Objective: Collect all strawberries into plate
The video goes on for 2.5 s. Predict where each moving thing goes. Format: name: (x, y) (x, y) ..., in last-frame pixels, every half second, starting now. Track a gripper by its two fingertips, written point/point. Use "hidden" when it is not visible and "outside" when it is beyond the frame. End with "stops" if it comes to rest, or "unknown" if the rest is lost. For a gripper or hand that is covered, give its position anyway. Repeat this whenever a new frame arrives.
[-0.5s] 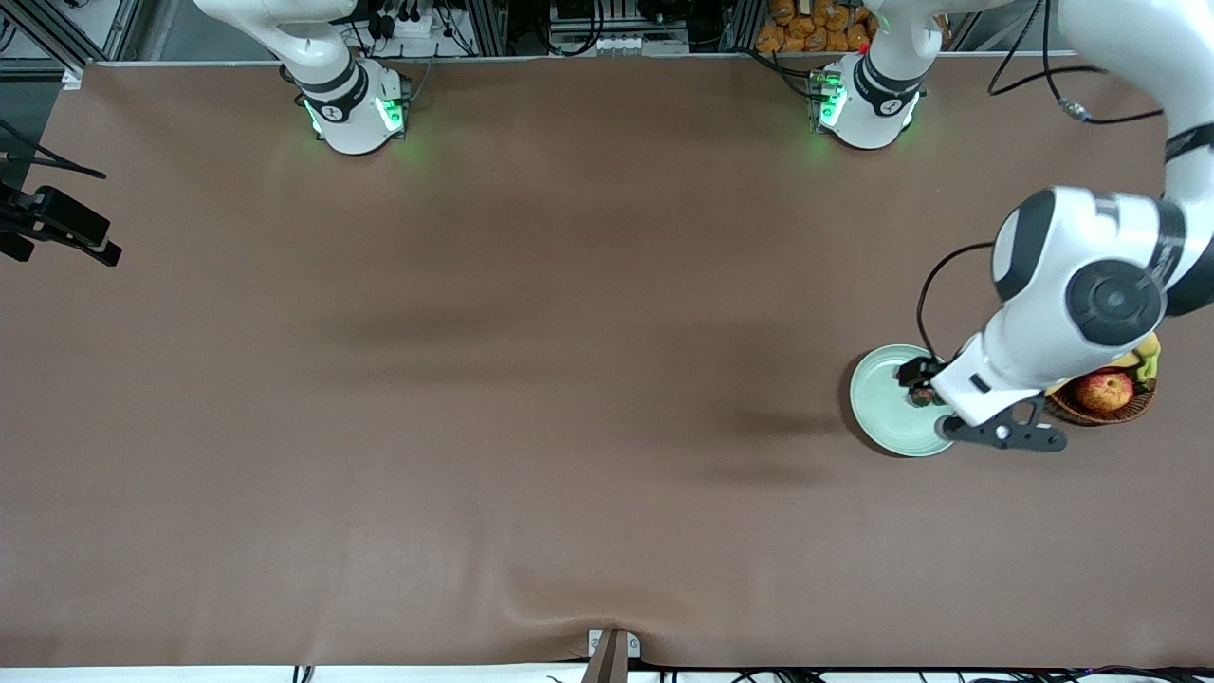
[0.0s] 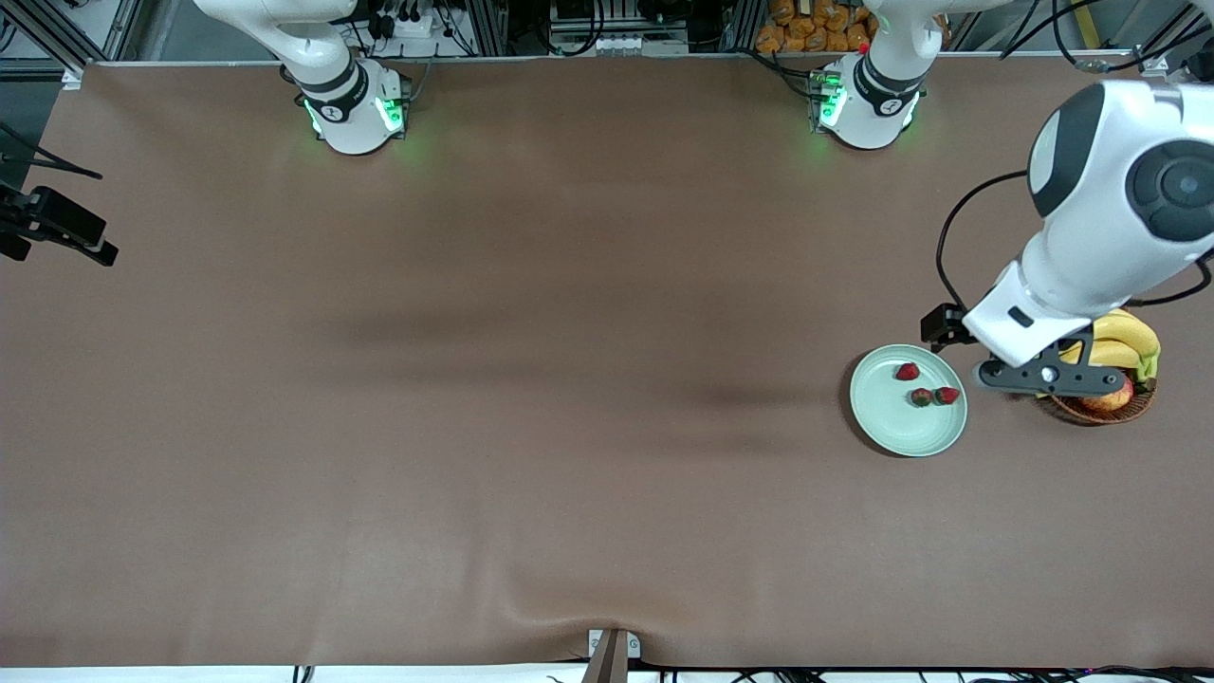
robot's left gripper: (936, 348)/(1012, 352) (937, 330)/(1013, 333) (943, 324)/(1017, 323) (951, 319)/(1026, 317) (975, 312)/(1051, 307) (1003, 292)/(1081, 285)

